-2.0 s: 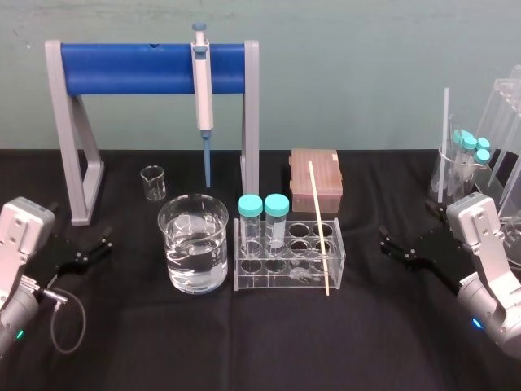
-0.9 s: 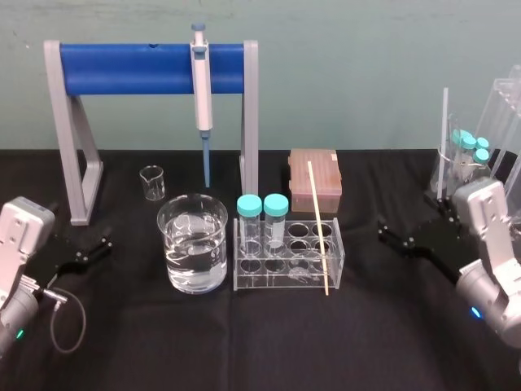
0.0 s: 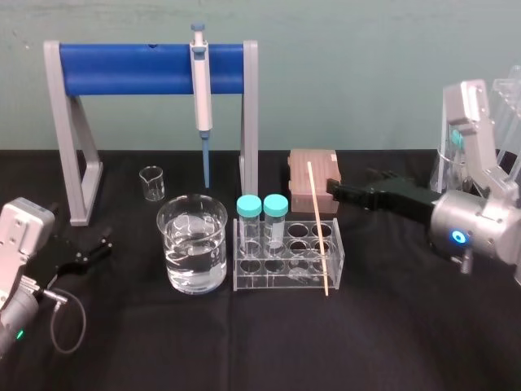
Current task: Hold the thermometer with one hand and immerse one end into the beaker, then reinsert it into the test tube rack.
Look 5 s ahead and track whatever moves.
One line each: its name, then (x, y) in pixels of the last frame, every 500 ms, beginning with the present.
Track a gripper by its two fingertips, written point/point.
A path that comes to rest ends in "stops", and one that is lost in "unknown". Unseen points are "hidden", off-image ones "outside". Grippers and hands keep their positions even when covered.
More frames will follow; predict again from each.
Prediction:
thin wooden stick (mock thermometer): (318, 228) (318, 228) (318, 228) (318, 228) (318, 228) (318, 228) (318, 229) (319, 222) (322, 206) (334, 170) (317, 119)
robot's right gripper: (326, 181)/(363, 172) (301, 177)/(337, 173) (293, 179)/(330, 174) (288, 179)/(325, 173) (290, 178)/(323, 173) (299, 177)/(316, 175) (309, 177)/(311, 177) (309, 175)/(311, 175) (314, 155)/(316, 154) (330, 120)/(333, 119) (321, 64)/(323, 63)

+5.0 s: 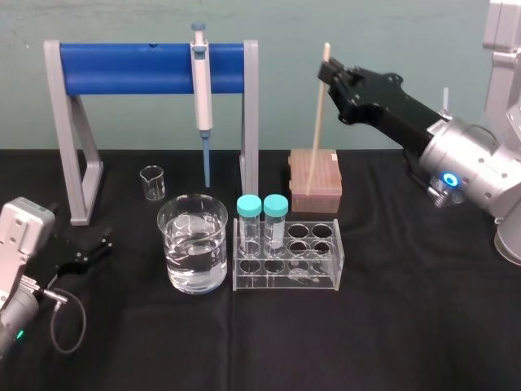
thin wooden stick (mock thermometer): (317, 119) (252, 122) (197, 130) (181, 155) (182, 167) (184, 175) (185, 180) stops
robot's right gripper: (321, 64)/(323, 63) (249, 40)/(252, 39) (187, 77)/(189, 76) (169, 105)/(171, 104) (168, 118)/(170, 117) (172, 127)/(174, 126) (171, 134)/(174, 133) stops

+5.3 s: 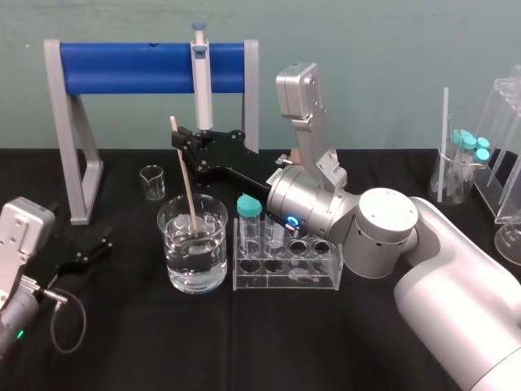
thin wooden stick (mock thermometer): (186, 181) (186, 181) (186, 181) (186, 181) (186, 181) (186, 181) (186, 181) (184, 174) (191, 139) (241, 133) (301, 137)
robot's right gripper: (172, 134)/(174, 133) (172, 134)/(174, 133) (172, 134)/(174, 133) (172, 134)/(174, 133) (172, 134)/(174, 133) (172, 134)/(174, 133) (172, 134)/(174, 133) (171, 130)/(173, 128) (181, 91)/(183, 89) (224, 34)/(226, 33) (303, 43)/(305, 42)

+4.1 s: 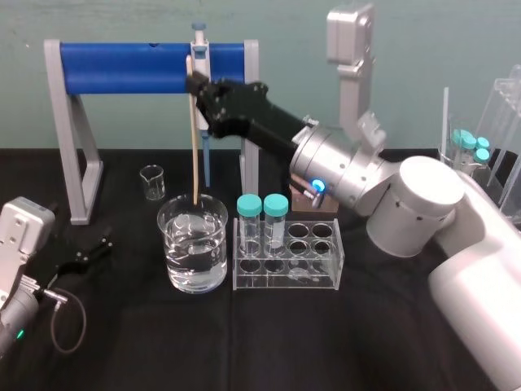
thin wooden stick (mock thermometer): (193, 130) (253, 134) (313, 138) (336, 149) (336, 165) (335, 181) (331, 191) (326, 202) (322, 212) stops
robot's right gripper: (186, 77)/(188, 76) (237, 27)/(239, 26) (318, 57)/(321, 56) (346, 106)/(349, 106) (335, 119)/(338, 118) (338, 130)/(340, 130) (328, 140)/(331, 139) (323, 155)/(325, 154) (319, 167)/(321, 166) (315, 173)/(318, 172) (316, 172)/(318, 171)

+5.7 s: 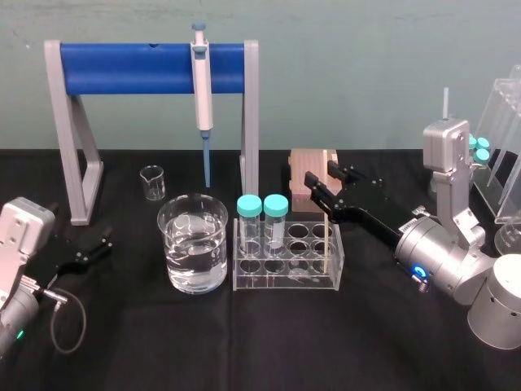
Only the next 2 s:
thin wooden stick (mock thermometer): (326, 213) (326, 223) (326, 229) stops
robot's right gripper: (306, 173)/(323, 165) (297, 178)/(332, 161) (295, 174)/(335, 155) (376, 98)/(428, 89) (393, 135)/(441, 134)

